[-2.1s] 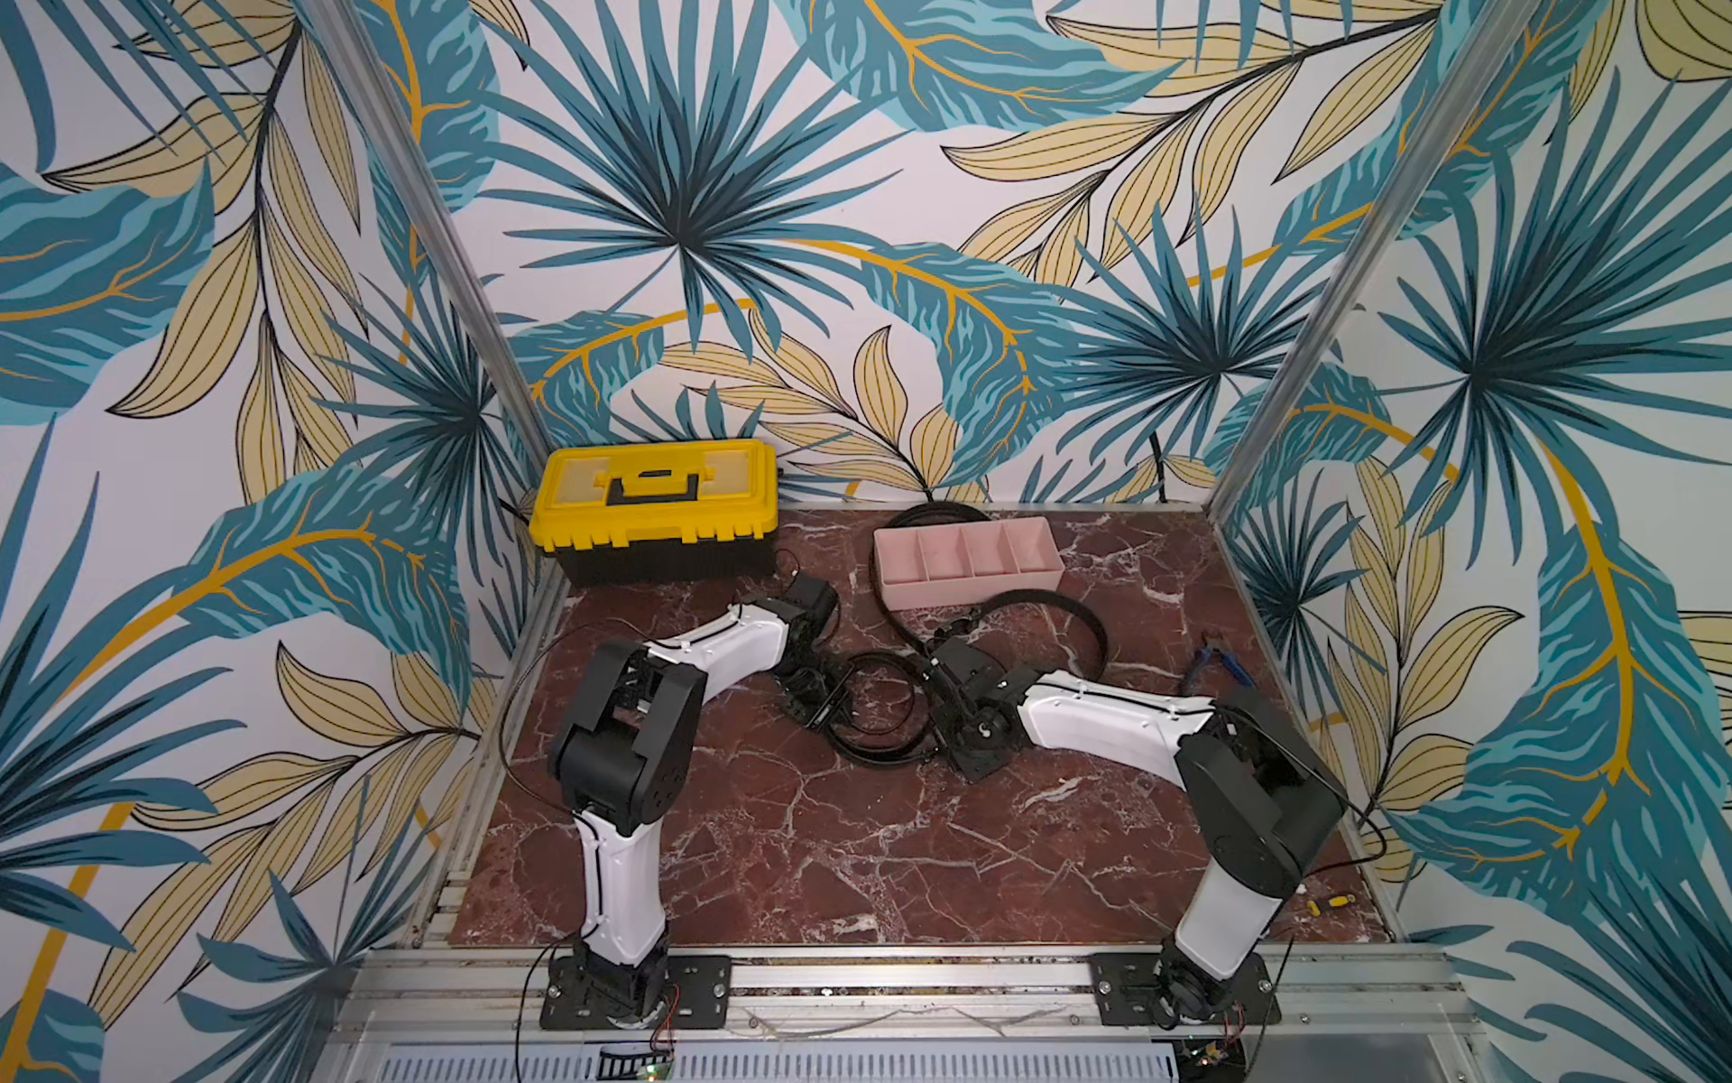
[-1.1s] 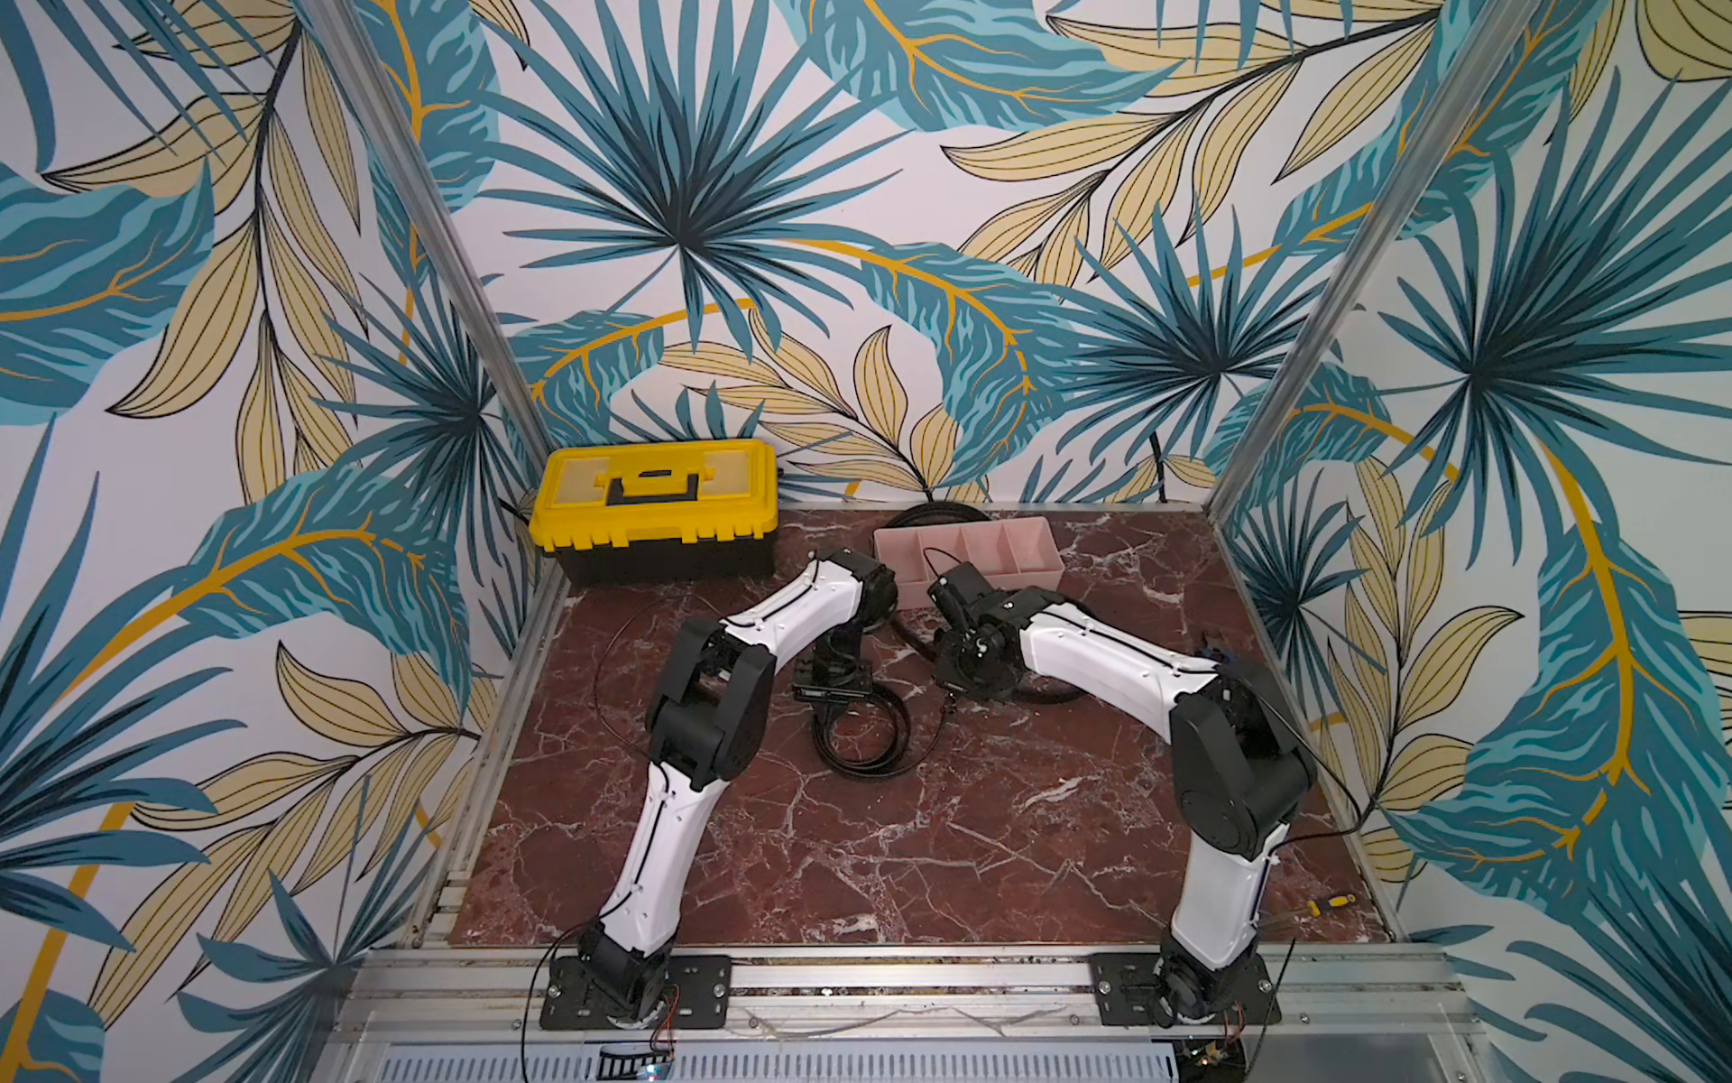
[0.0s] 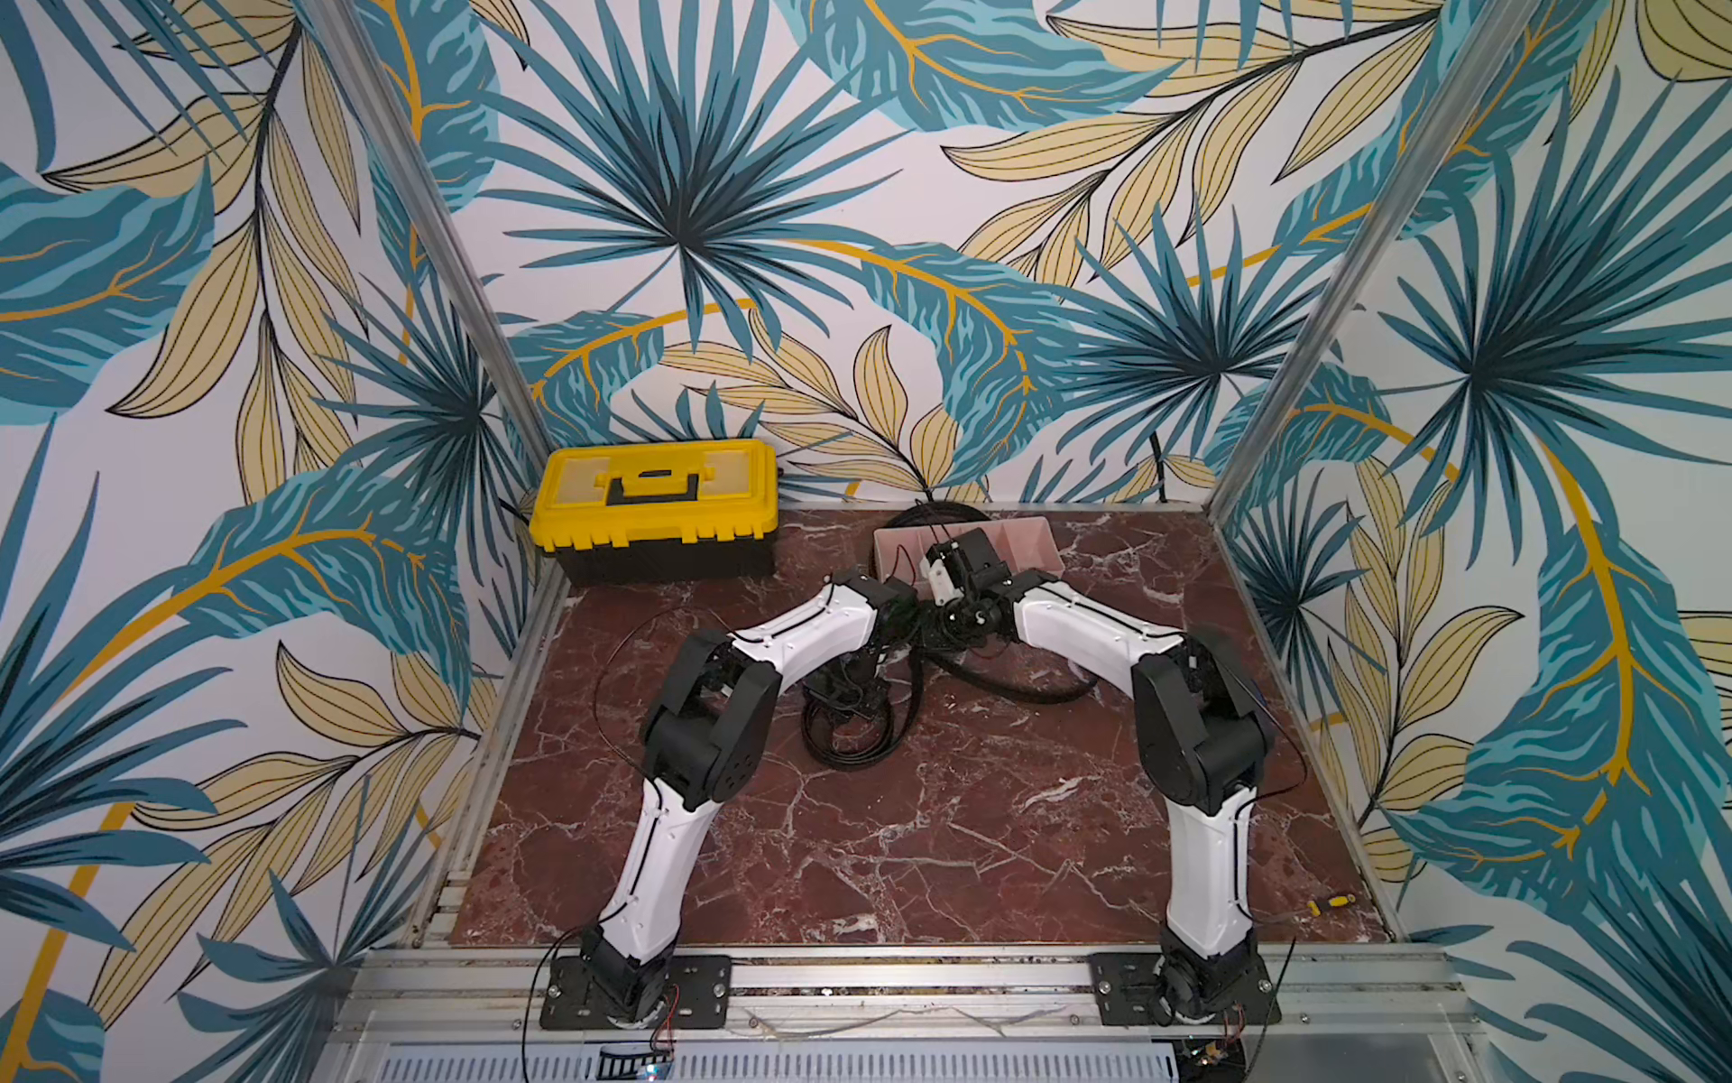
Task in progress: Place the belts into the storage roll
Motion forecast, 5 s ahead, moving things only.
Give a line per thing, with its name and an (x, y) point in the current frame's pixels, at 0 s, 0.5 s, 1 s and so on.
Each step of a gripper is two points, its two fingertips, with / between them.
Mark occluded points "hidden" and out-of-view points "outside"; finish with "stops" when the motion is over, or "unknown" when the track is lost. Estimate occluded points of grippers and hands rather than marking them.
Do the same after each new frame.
coiled black belt: (858, 709) (861, 717) (854, 743) (855, 760) (863, 767) (863, 768) (863, 763) (860, 761) (858, 758) (862, 750) (875, 753)
robot's left gripper: (837, 728)/(838, 729) (842, 742)/(843, 742) (855, 758)/(856, 758) (856, 764)/(857, 765) (857, 764)/(858, 765) (857, 763)/(857, 764) (851, 754)/(852, 754) (844, 751)/(845, 751) (845, 751)/(846, 752) (851, 750)/(853, 751) (835, 692)/(871, 696)
robot's right gripper: (914, 637)/(921, 637) (909, 608)/(916, 607) (853, 618)/(859, 616) (794, 651)/(807, 648) (788, 624)/(815, 622) (989, 574)/(1024, 583) (905, 706)/(936, 712) (882, 728)/(910, 732) (886, 732)/(905, 735) (892, 764)/(900, 765) (908, 762)/(916, 761)

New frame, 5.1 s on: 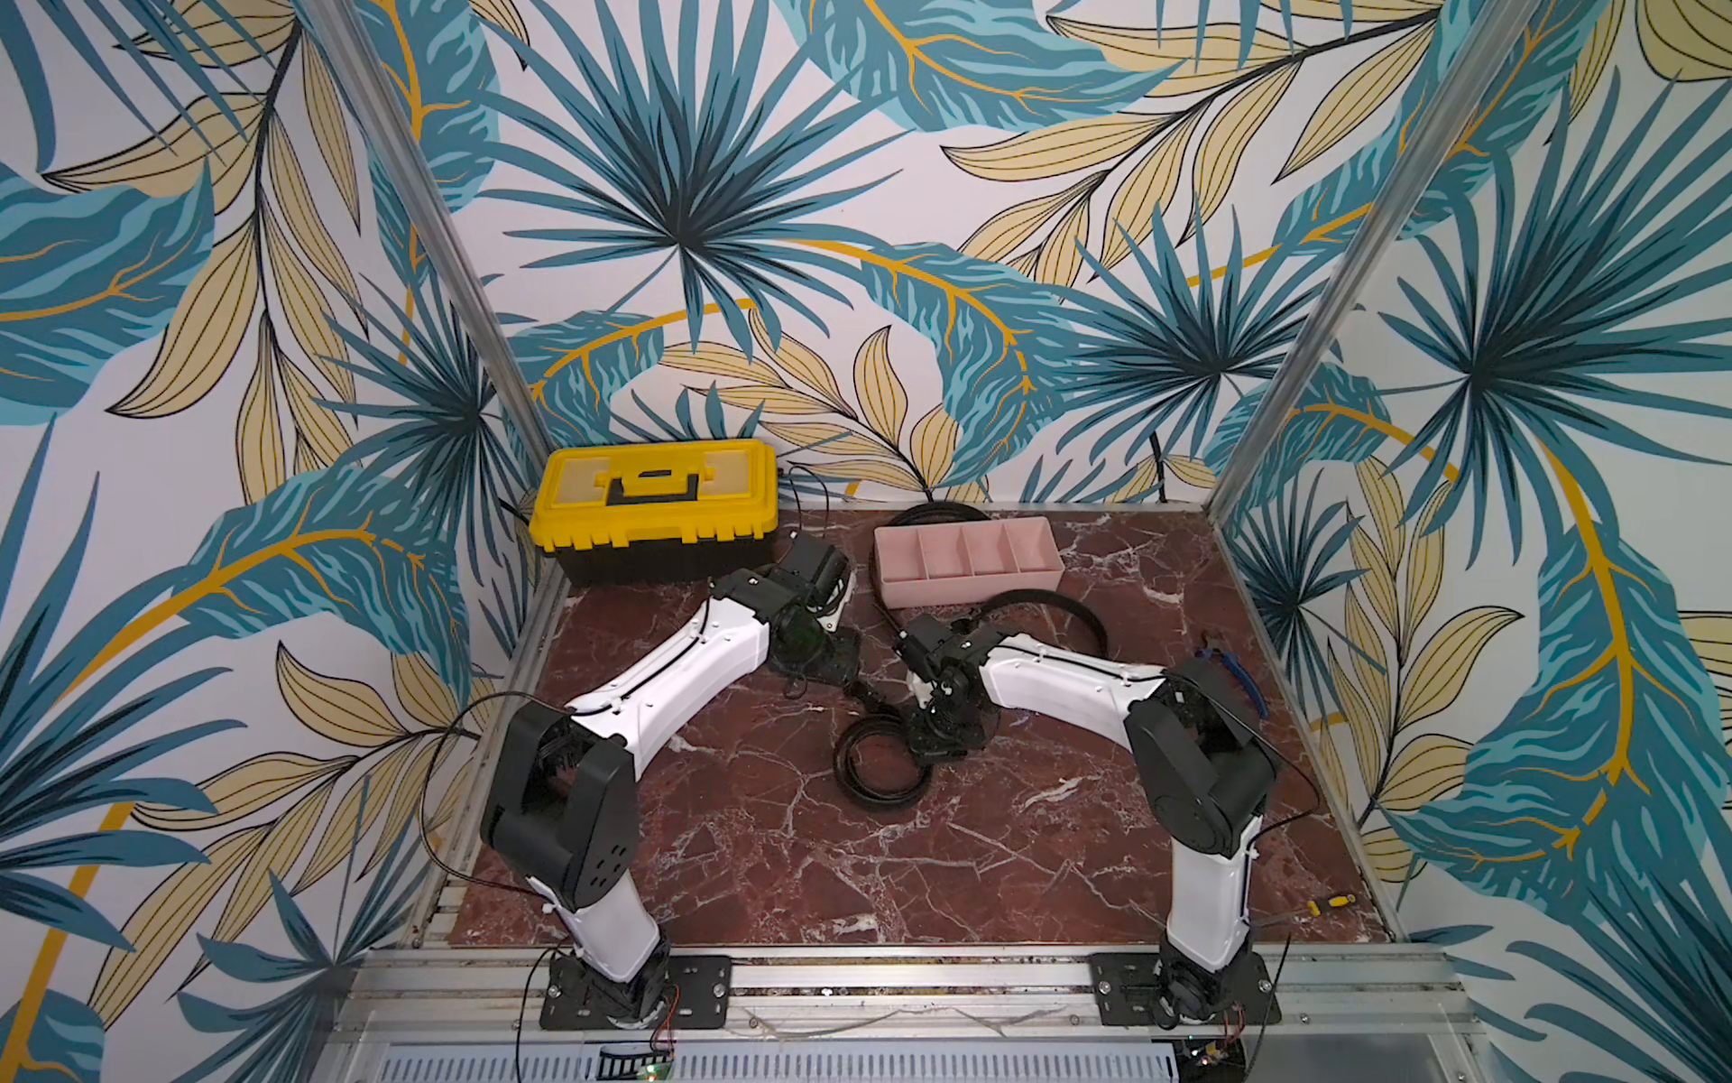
coiled black belt: (880, 755) (913, 762) (929, 756) (934, 753) stops
robot's left gripper: (822, 673)/(858, 678) (846, 684)/(869, 700) (863, 675)/(879, 695) (871, 697)/(886, 715) (880, 709)/(885, 714) (883, 732)/(889, 736) stops
robot's right gripper: (917, 762)/(925, 761) (950, 748)/(957, 744) (957, 739)/(963, 734) (963, 735)/(968, 730) (964, 734)/(970, 729) (957, 727)/(970, 720) (954, 712)/(975, 702) (957, 706)/(973, 698) (983, 755)/(987, 729) (980, 775)/(973, 757) (984, 773)/(976, 754)

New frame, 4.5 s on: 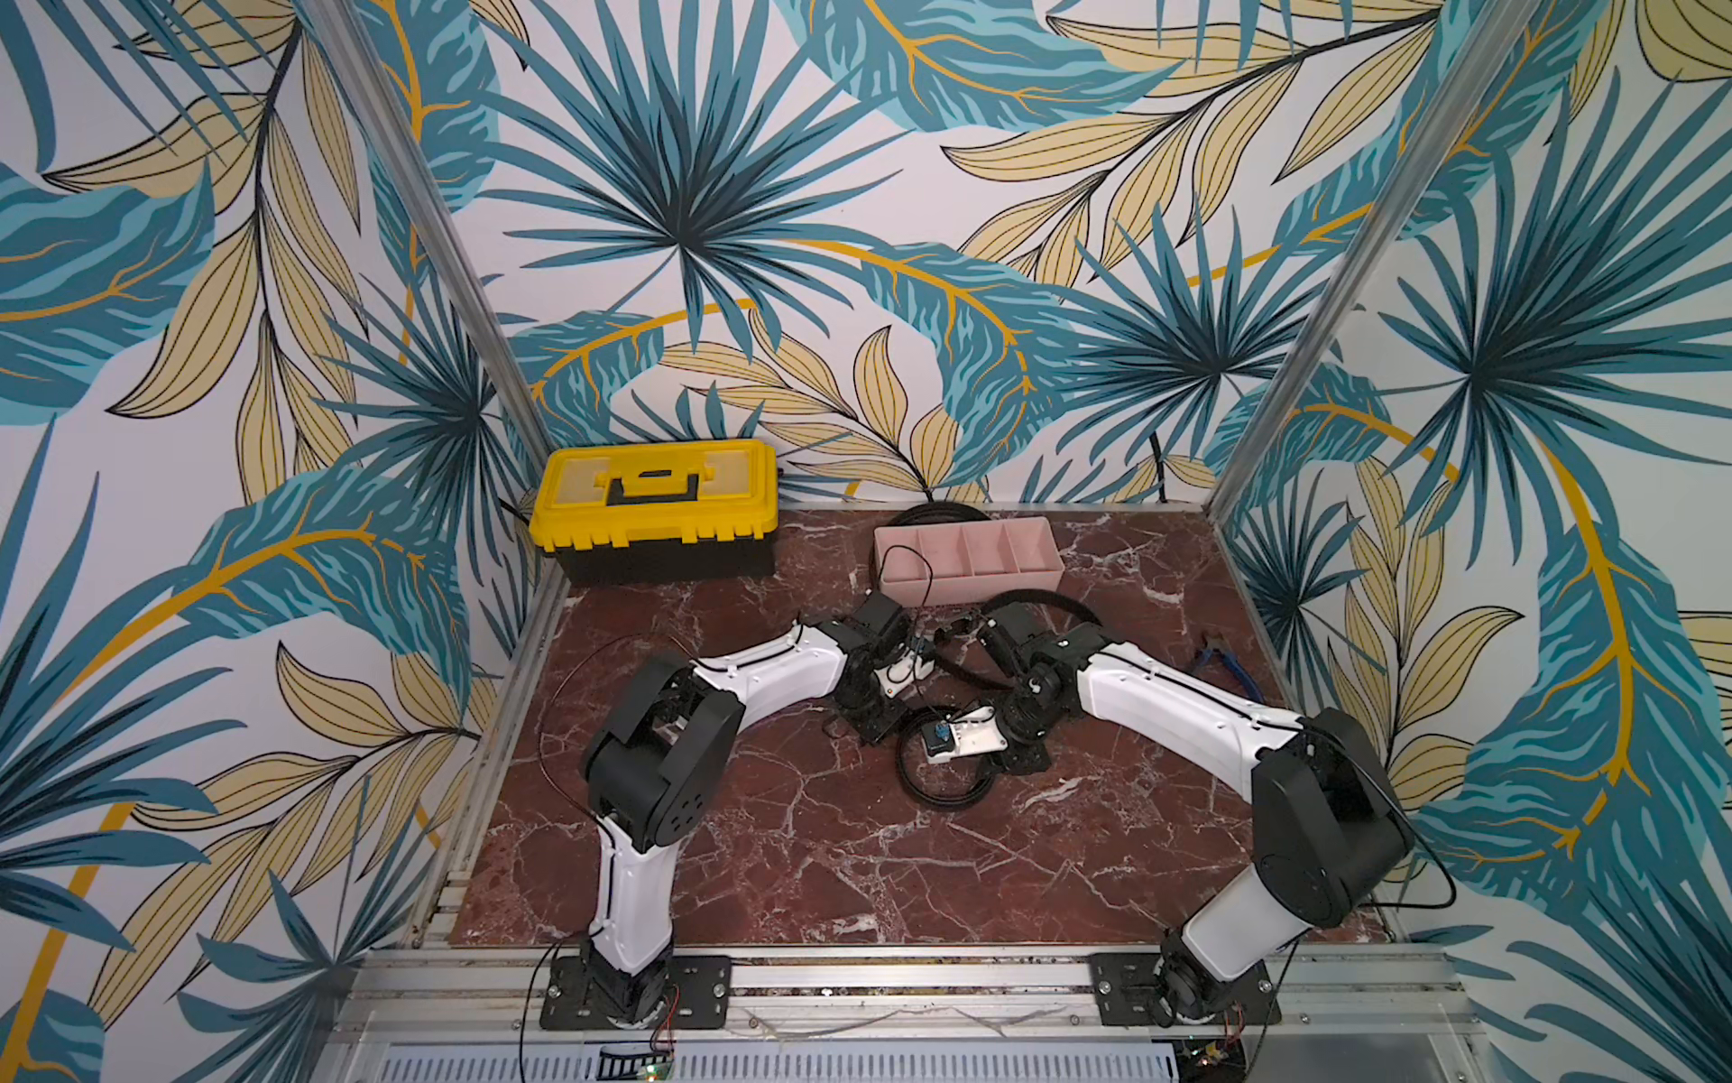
coiled black belt: (944, 755) (946, 758) (947, 760) (955, 755) (958, 750) (941, 729) (924, 708) (919, 703) (913, 698) stops
robot's left gripper: (884, 732)/(890, 737) (884, 732)/(890, 737) (884, 732)/(890, 737) (885, 733)/(892, 738) (884, 732)/(891, 736) (861, 729)/(869, 730) (862, 730)/(870, 730) (869, 740)/(877, 739) (865, 750)/(887, 749) (832, 679)/(855, 674) (864, 653)/(880, 650)
robot's right gripper: (980, 775)/(973, 757) (984, 773)/(976, 754) (982, 778)/(974, 759) (982, 786)/(980, 783) (966, 779)/(966, 779) (932, 731)/(933, 731) (900, 699)/(901, 699) (898, 693)/(898, 693) (891, 689)/(892, 690) stops

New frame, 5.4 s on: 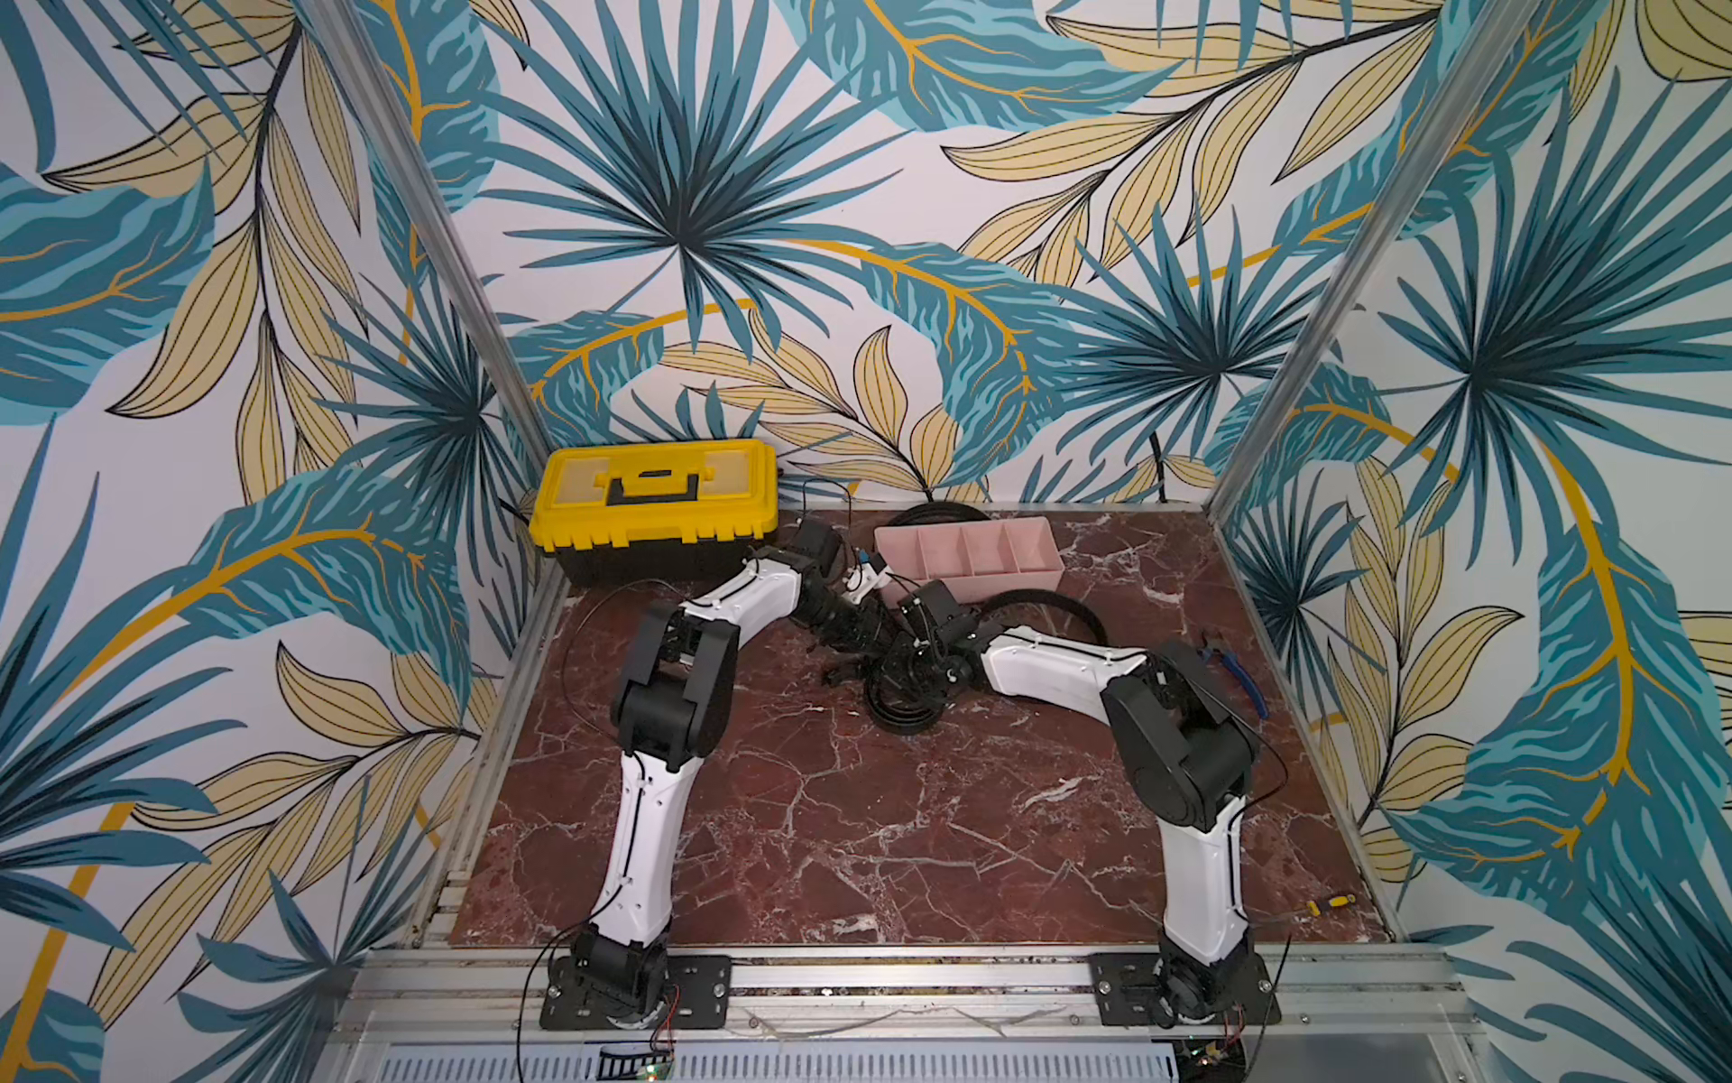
robot's left gripper: (888, 652)/(902, 650) (868, 691)/(882, 689) (872, 690)/(887, 687) (873, 690)/(890, 687) (879, 693)/(898, 688) (888, 700)/(909, 693) (875, 695)/(896, 688) (866, 691)/(889, 683) (875, 682)/(898, 672) stops
robot's right gripper: (882, 684)/(883, 685) (886, 684)/(887, 685) (889, 682)/(889, 683) (882, 673)/(885, 676) (883, 664)/(887, 668) (882, 657)/(888, 665) stops

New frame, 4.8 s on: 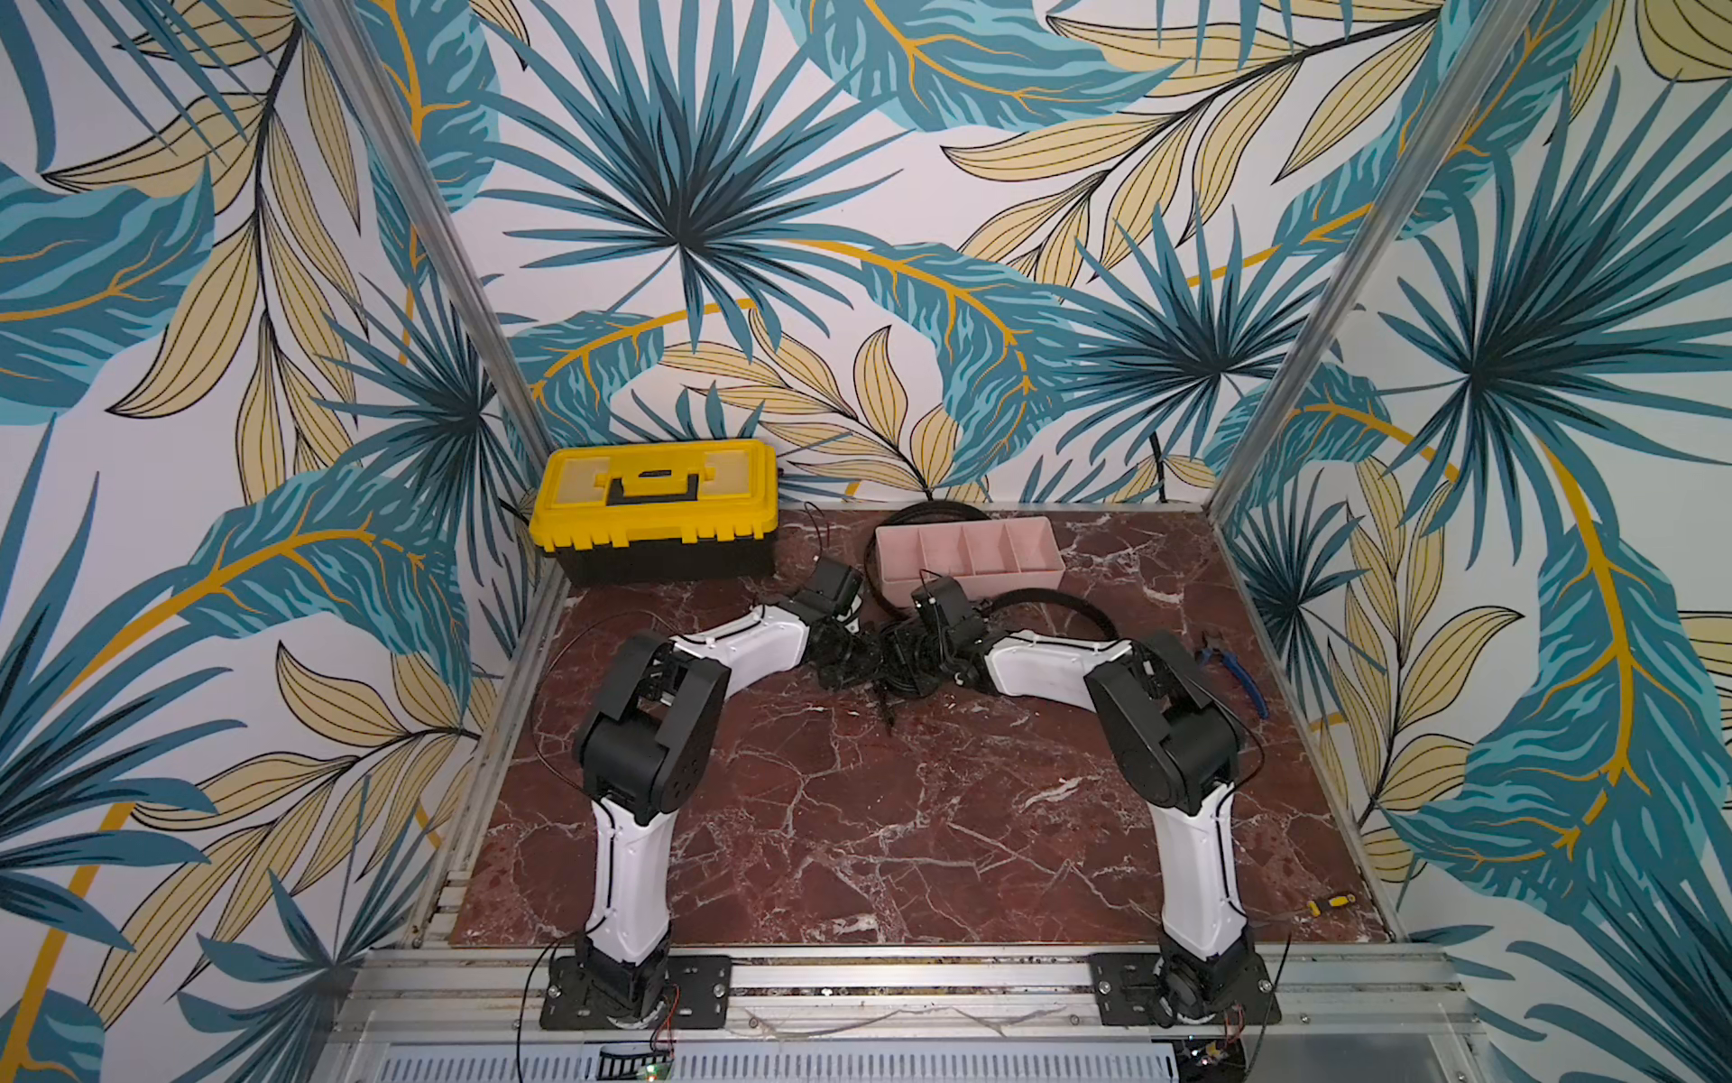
coiled black belt: (904, 663) (911, 665) (917, 669) (920, 669) (920, 669) (919, 669) (916, 671) (911, 617) (895, 556) (879, 543) (883, 542)
robot's left gripper: (882, 678)/(891, 673) (881, 674)/(890, 672) (885, 671)/(894, 670) (885, 668)/(894, 669) (886, 668)/(894, 668) (887, 669)/(895, 669) (873, 665)/(897, 665) (804, 574)/(863, 572) (828, 550)/(862, 535) (849, 532)/(892, 535) (859, 541)/(885, 543)
robot's right gripper: (885, 649)/(890, 659) (891, 647)/(901, 661) (904, 629)/(915, 643) (930, 611)/(948, 630) (902, 623)/(918, 644) (904, 639)/(907, 645) (900, 640)/(904, 647) (889, 601)/(892, 608) (886, 507)/(887, 514) (873, 510)/(874, 517) (867, 506)/(868, 513)

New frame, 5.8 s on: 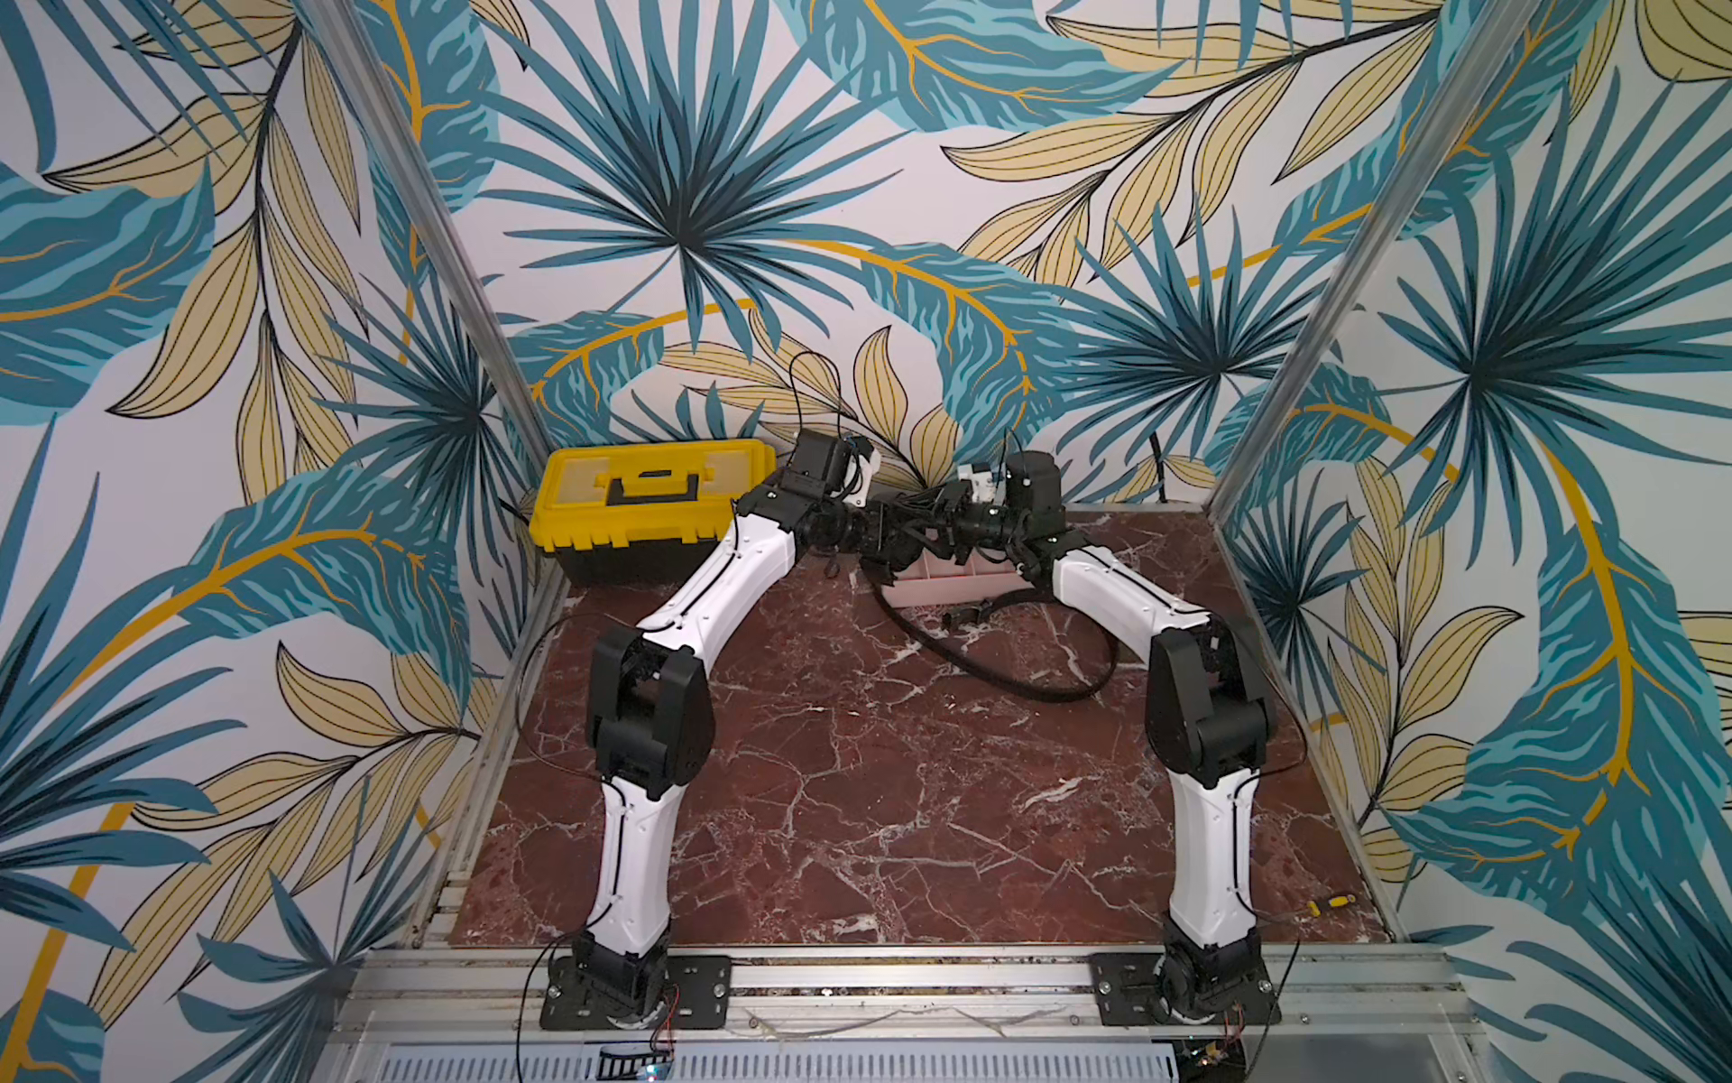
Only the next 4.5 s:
robot's left gripper: (881, 536)/(900, 535) (890, 510)/(909, 508) (896, 535)/(915, 532) (888, 549)/(908, 547) (888, 554)/(908, 550) (890, 559)/(909, 553) (885, 580)/(919, 573) (876, 558)/(919, 551) (769, 507)/(839, 500) (748, 667)/(803, 647)
robot's right gripper: (898, 503)/(903, 522) (953, 488)/(961, 506) (961, 526)/(970, 544) (975, 546)/(988, 562) (979, 548)/(989, 555) (976, 555)/(987, 561) (975, 557)/(986, 563) (975, 559)/(987, 565) (988, 569)/(1007, 573) (928, 670)/(951, 663)

